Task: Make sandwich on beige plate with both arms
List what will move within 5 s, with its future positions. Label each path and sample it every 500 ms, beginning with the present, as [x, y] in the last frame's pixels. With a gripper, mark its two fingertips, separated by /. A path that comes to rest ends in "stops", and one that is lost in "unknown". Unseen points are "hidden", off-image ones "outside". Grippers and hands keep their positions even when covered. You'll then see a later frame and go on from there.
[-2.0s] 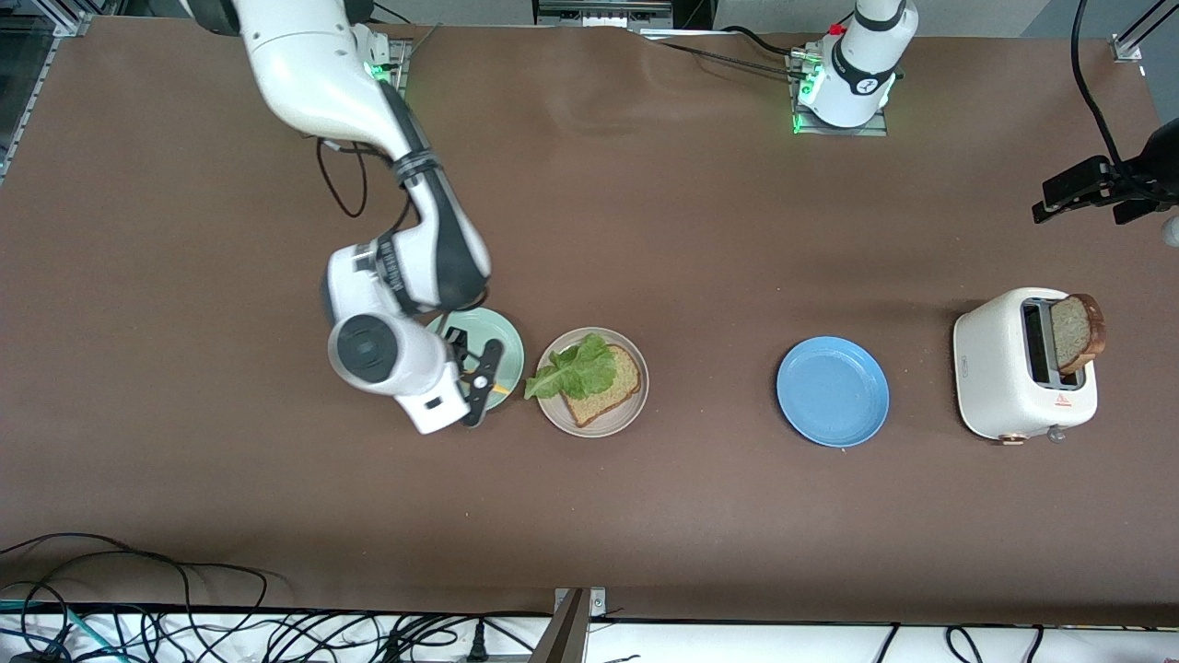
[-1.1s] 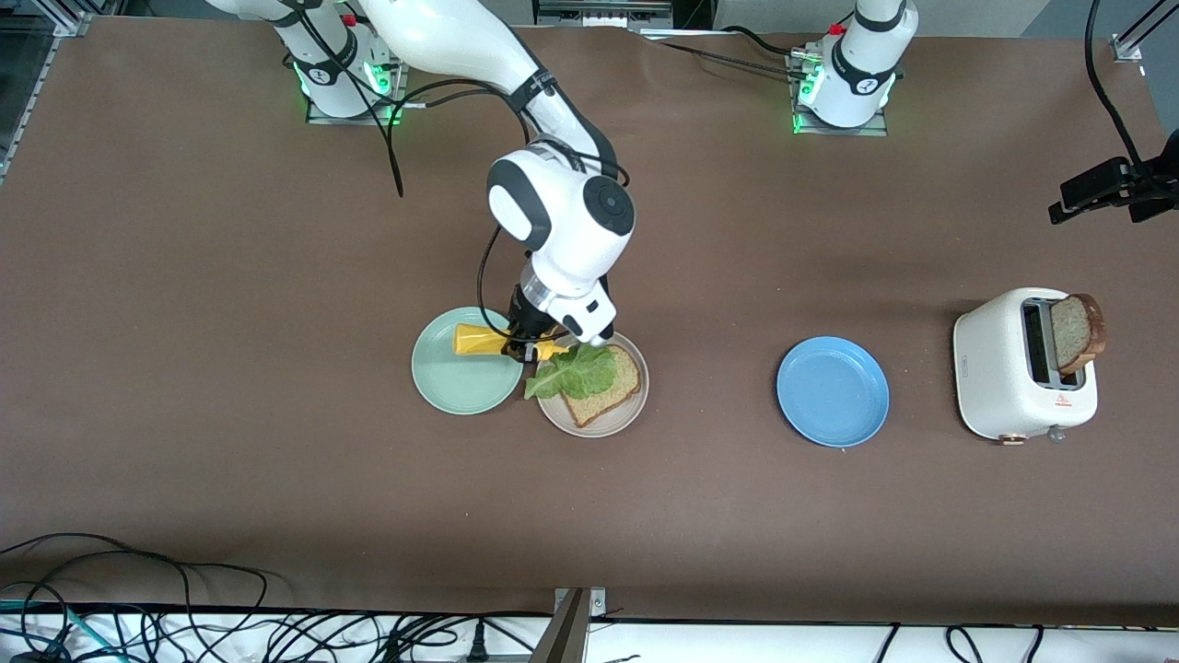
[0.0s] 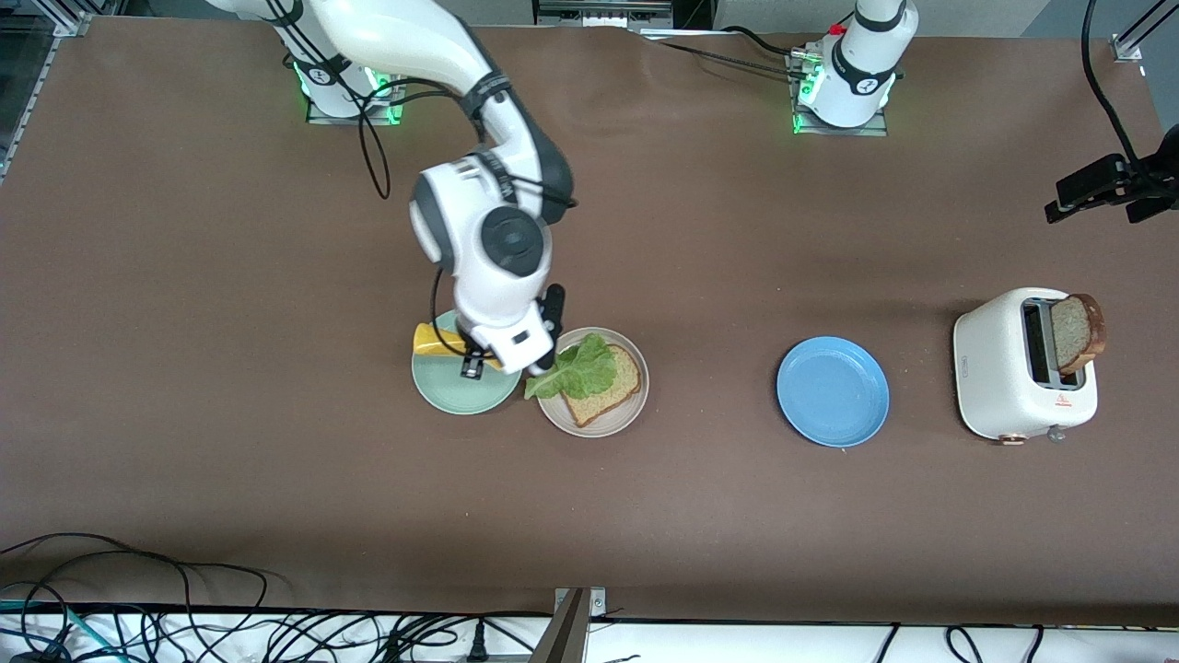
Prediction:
yellow mustard bottle: [444, 343] [447, 370] [426, 372] [394, 360] [361, 348] [371, 344] [376, 342] [371, 345] [367, 349] stops
robot's right gripper: [472, 357]/[473, 352] [436, 375]/[438, 371] [418, 380]/[419, 375] [383, 362]/[383, 357] [378, 348]/[378, 343] [388, 343]/[387, 339] [391, 339]/[390, 335] [382, 341]/[382, 336] [377, 347]/[377, 343] [375, 360]/[376, 337] [358, 376]/[362, 328]

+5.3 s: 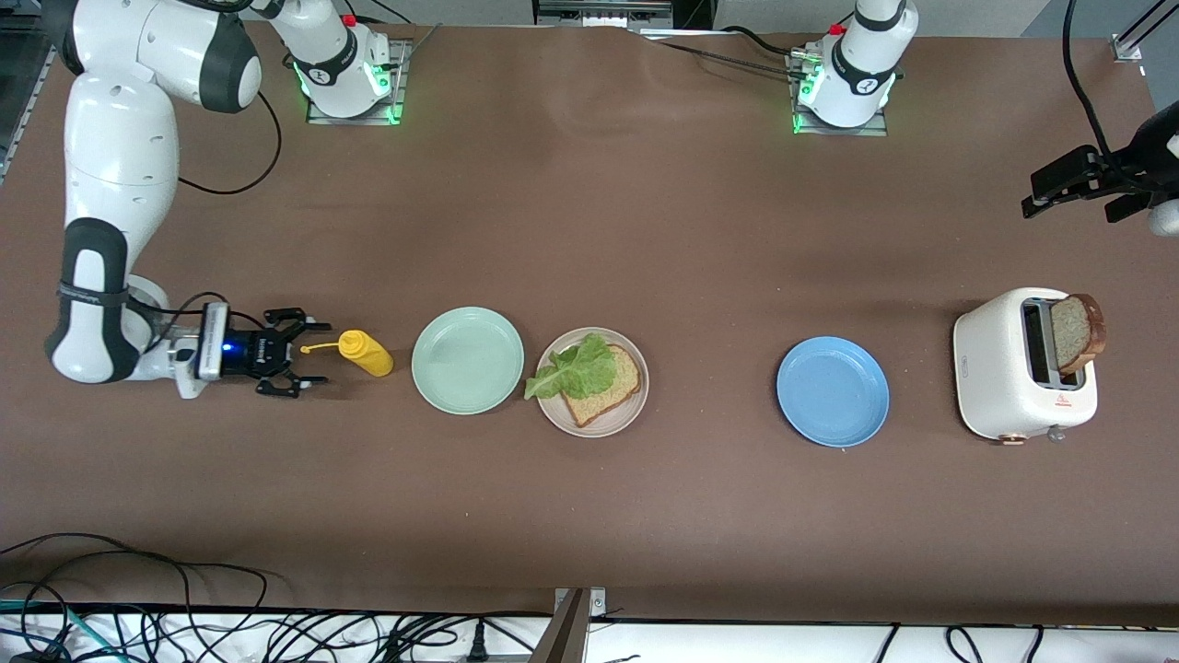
robot's left gripper: [1027, 210]/[1104, 213] [1027, 210]/[1103, 214] [1024, 212]/[1101, 216] [1023, 214]/[1100, 218] [1029, 218]/[1105, 221] [1043, 227]/[1119, 227] [1061, 230]/[1138, 230] [1087, 241]/[1165, 242] [1126, 285]/outside [1101, 332]/[1171, 336] [1070, 340]/[1129, 343]
robot's right gripper: [329, 377]/[333, 328] [274, 374]/[276, 322] [229, 373]/[230, 318] [221, 381]/[228, 327] [200, 359]/[217, 310] [160, 331]/[201, 295] [132, 271]/[196, 256] [129, 240]/[196, 234] [121, 231]/[189, 232] [127, 227]/[195, 228] [122, 238]/[190, 239]

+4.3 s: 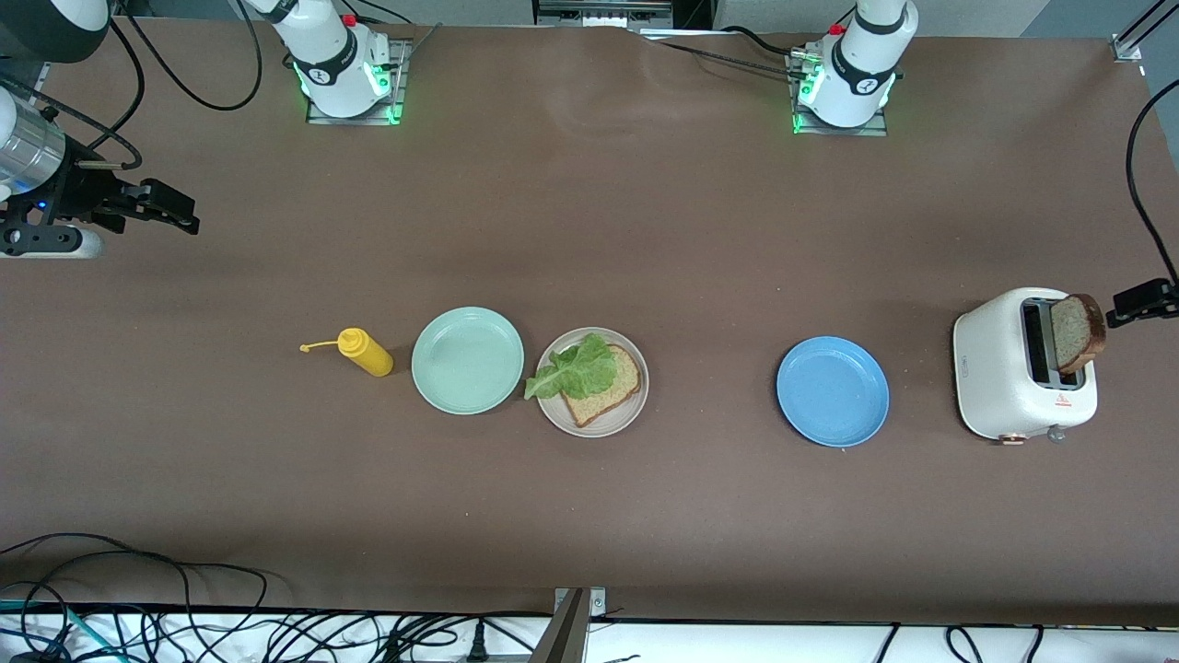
slice of bread: [1072, 333] [1072, 333] [1072, 333] [1073, 333] [1081, 335] [1079, 329] [1012, 335] [934, 343] [856, 352] [759, 357] [673, 362]
robot's left gripper: [1112, 320]/outside [1082, 339]/[1146, 342] [1066, 337]/[1122, 340] [1071, 337]/[1094, 339] [1083, 337]/[1091, 337] [1098, 327]/[1103, 327] [1074, 334]/[1078, 333] [984, 343]/[988, 342] [879, 352]/[882, 351] [769, 361]/[771, 359] [672, 364]/[675, 362]

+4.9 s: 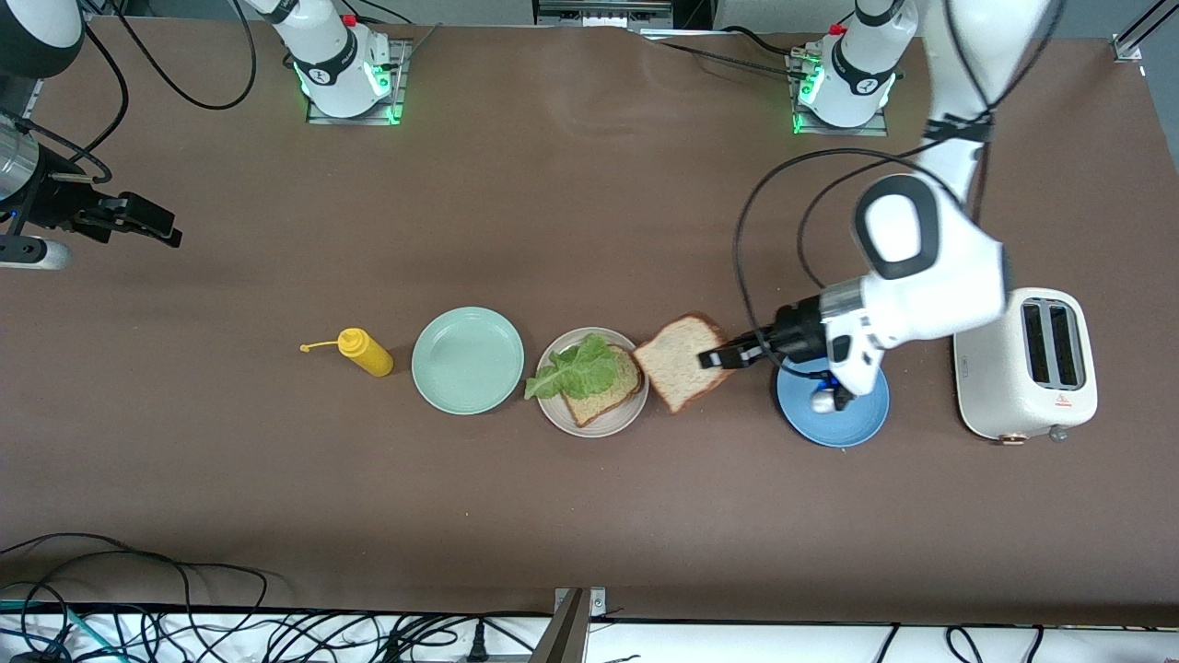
slice of bread: [685, 361] [640, 366] [595, 371] [580, 372] [578, 372] [575, 372] [581, 373] [589, 375] [596, 376] stops
robot's left gripper: [700, 359]/[702, 358] [634, 368]/[636, 366] [604, 367]/[606, 365] [593, 372]/[595, 369] [592, 371]/[594, 369] [589, 368]/[592, 365] [590, 375]/[607, 366] [603, 381]/[633, 371] [613, 387]/[649, 375] [638, 400]/[675, 389] [692, 403]/[732, 394]

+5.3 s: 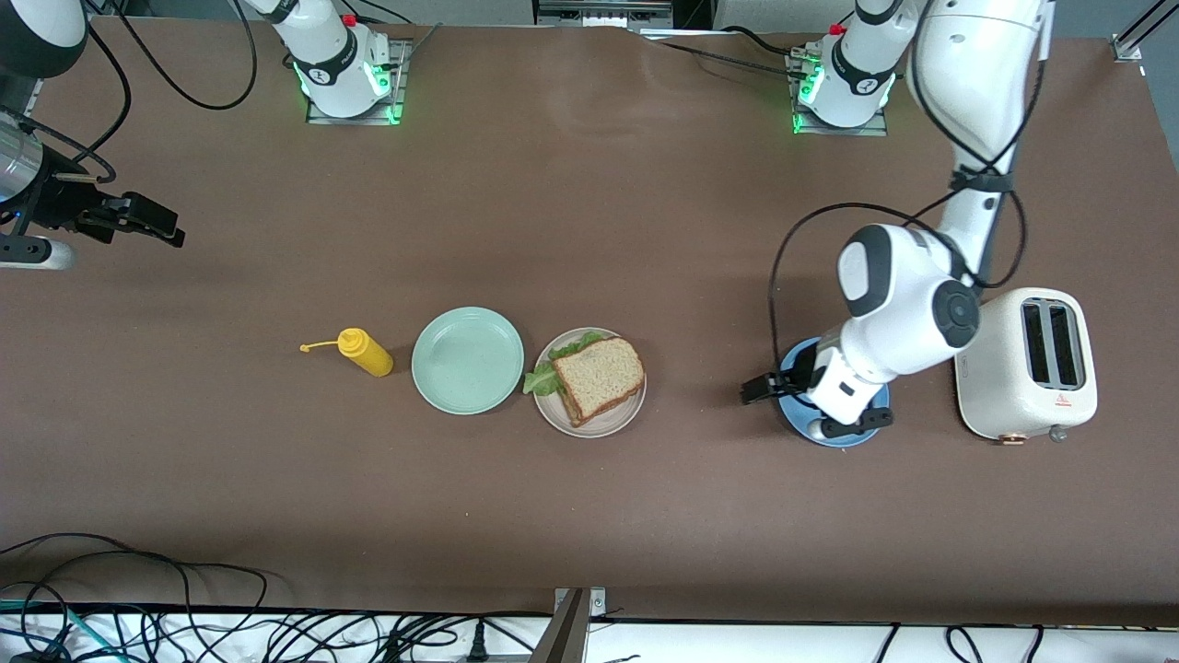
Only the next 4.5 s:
robot's left gripper: [744, 397]/[788, 390] [814, 388]/[865, 383] [887, 363]/[941, 364] [947, 317]/[1009, 321] [970, 273]/[1034, 279] [995, 241]/[1064, 249] [998, 219]/[1074, 225] [1007, 193]/[1086, 200] [1030, 178]/[1111, 184] [1024, 184]/[1103, 190]

